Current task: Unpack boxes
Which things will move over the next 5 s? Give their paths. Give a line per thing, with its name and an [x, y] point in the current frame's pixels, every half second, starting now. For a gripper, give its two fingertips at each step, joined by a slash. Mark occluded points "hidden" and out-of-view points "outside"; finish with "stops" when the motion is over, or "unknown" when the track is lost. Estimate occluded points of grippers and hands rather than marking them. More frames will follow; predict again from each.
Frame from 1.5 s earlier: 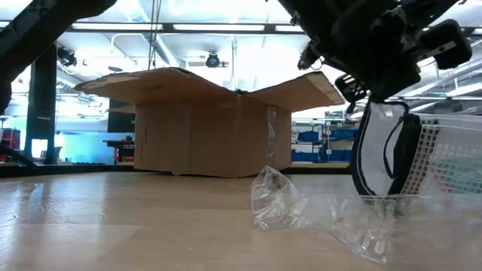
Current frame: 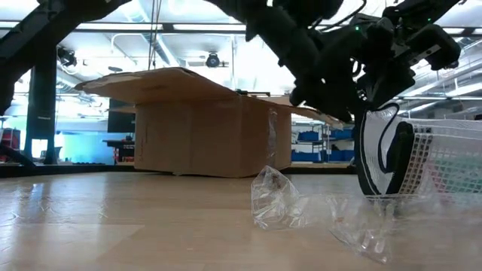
white mesh zipper pouch: [423, 155] [422, 154] [422, 153] [416, 151] [418, 151] [420, 146] [416, 145] [403, 142] [400, 141] [395, 140] [392, 141]
left gripper: [351, 123]/[361, 114] [352, 115]/[359, 110] [352, 108]/[357, 105] [352, 105]/[359, 102] [352, 100]/[358, 98] [359, 97]/[364, 94] [357, 93]/[362, 90] [346, 77]/[352, 75] [347, 78]/[352, 76] [345, 64]/[349, 61] [333, 63]/[338, 60]
right gripper: [368, 110]/[373, 108] [366, 108]/[371, 106] [364, 105]/[369, 104] [361, 98]/[368, 96] [363, 94]/[369, 93] [375, 87]/[381, 87] [371, 90]/[377, 89] [360, 76]/[366, 77] [358, 77]/[364, 77] [355, 74]/[362, 75] [351, 75]/[358, 78]

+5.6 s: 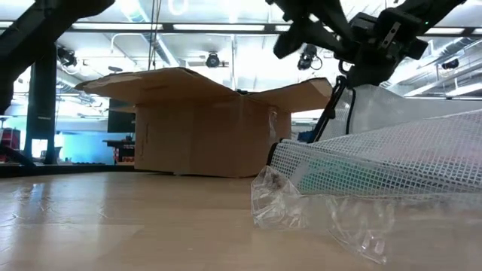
white mesh zipper pouch: [392, 147] [391, 148] [389, 148] [390, 149] [390, 149] [391, 150] [374, 153] [309, 151] [258, 142] [271, 147] [283, 149]
clear plastic bag: [369, 220] [369, 220] [369, 220] [369, 220] [369, 220] [369, 220] [340, 227] [255, 236] [185, 237] [159, 236] [143, 235]
left gripper: [345, 53]/[353, 42] [311, 60]/[319, 48] [312, 68]/[325, 56] [306, 78]/[327, 64] [278, 129]/[301, 118] [286, 142]/[315, 129] [245, 152]/[272, 143] [158, 123]/[167, 121] [112, 67]/[119, 65] outside outside
right gripper: [349, 86]/[355, 87] [337, 92]/[343, 93] [330, 92]/[336, 94] [328, 95]/[334, 97] [329, 95]/[335, 98] [331, 97]/[337, 99] [343, 97]/[351, 100] [340, 79]/[348, 83] [310, 51]/[317, 56] [317, 54]/[323, 59] [320, 55]/[326, 59]

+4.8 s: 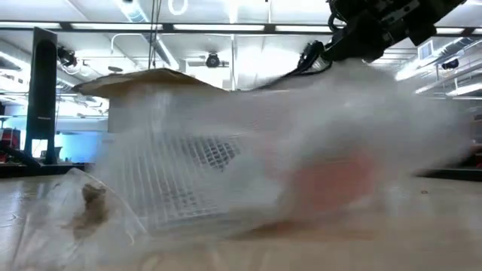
white mesh zipper pouch: [279, 151] [289, 148] [299, 145] [307, 142] [309, 135] [308, 123] [305, 122] [304, 116] [303, 107] [301, 99] [316, 99]
left gripper: outside outside outside [304, 46]/[311, 42] [290, 38]/[295, 35] [286, 34]/[291, 31] [285, 54]/[289, 51] [279, 47]/[283, 45] [272, 32]/[276, 30] [264, 17]/[269, 15] outside
right gripper: [321, 56]/[327, 61] [319, 53]/[325, 57] [317, 49]/[323, 53] [314, 44]/[320, 49] [305, 34]/[311, 39] [303, 30]/[309, 36] [301, 42]/[307, 47] [297, 38]/[304, 43] [294, 29]/[300, 33] [290, 20]/[297, 24] outside

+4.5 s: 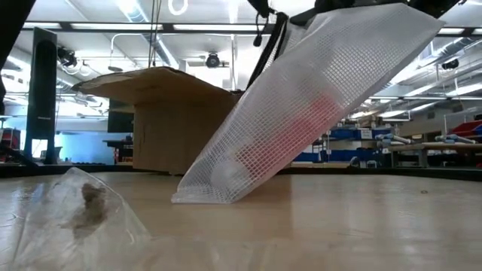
white mesh zipper pouch: [301, 99] [316, 99] [331, 98] [346, 98] [346, 96] [340, 94] [380, 105] [375, 132] [373, 143] stops
left gripper: [264, 17]/[269, 15] outside outside outside outside outside outside [329, 27]/[334, 23] [328, 30]/[334, 27] [327, 36]/[332, 32] [325, 40]/[331, 35]
right gripper: [290, 20]/[297, 24] outside outside outside outside outside outside [355, 36]/[373, 55] [353, 38]/[365, 59] [346, 36]/[352, 53] [335, 26]/[341, 33]

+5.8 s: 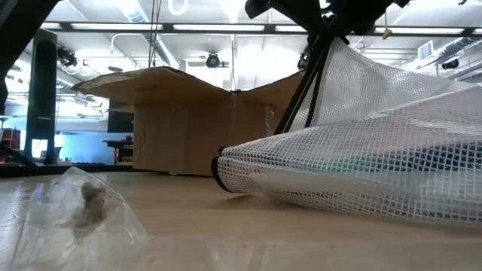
white mesh zipper pouch: [369, 143] [369, 143] [368, 143] [368, 143] [368, 143] [367, 143] [362, 145] [354, 149] stops
left gripper: [319, 38]/[325, 35] [317, 43]/[325, 38] [285, 23]/[299, 14] [298, 48]/[314, 42] [307, 52]/[315, 47] [305, 34]/[311, 31] [302, 9]/[308, 6] [299, 15]/[305, 12] [301, 12]/[306, 9] [301, 12]/[306, 9] [299, 21]/[304, 18]
right gripper: [327, 30]/[333, 36] [323, 32]/[329, 38] [312, 35]/[318, 40] [312, 35]/[318, 40] [311, 35]/[318, 40] [309, 34]/[316, 40] [309, 21]/[319, 33] [311, 17]/[324, 37] [306, 37]/[320, 57] [300, 42]/[312, 58] [297, 42]/[305, 54]

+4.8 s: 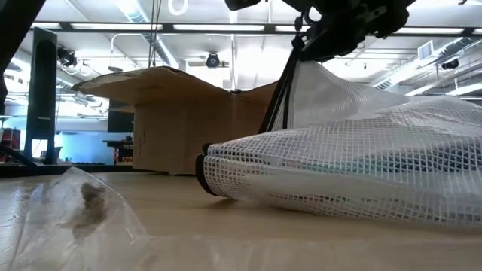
white mesh zipper pouch: [352, 151] [354, 141] [363, 131] [369, 126] [369, 126] [369, 126] [370, 124] [356, 143] [346, 141] [345, 137] [343, 130]
left gripper: [301, 12]/[307, 9] [296, 34]/[301, 31] [272, 44]/[277, 42] outside [292, 31]/[313, 15] [306, 34]/[311, 29] [305, 57]/[310, 53] [284, 96]/[291, 92] [286, 76]/[293, 73] outside outside
right gripper: [295, 47]/[303, 60] [300, 36]/[309, 45] [310, 21]/[318, 28] [318, 11]/[325, 19] [318, 11]/[325, 19] [318, 11]/[325, 19] [322, 11]/[330, 18] [322, 27]/[339, 12] [322, 29]/[335, 22] [316, 27]/[326, 43] [312, 12]/[320, 34]

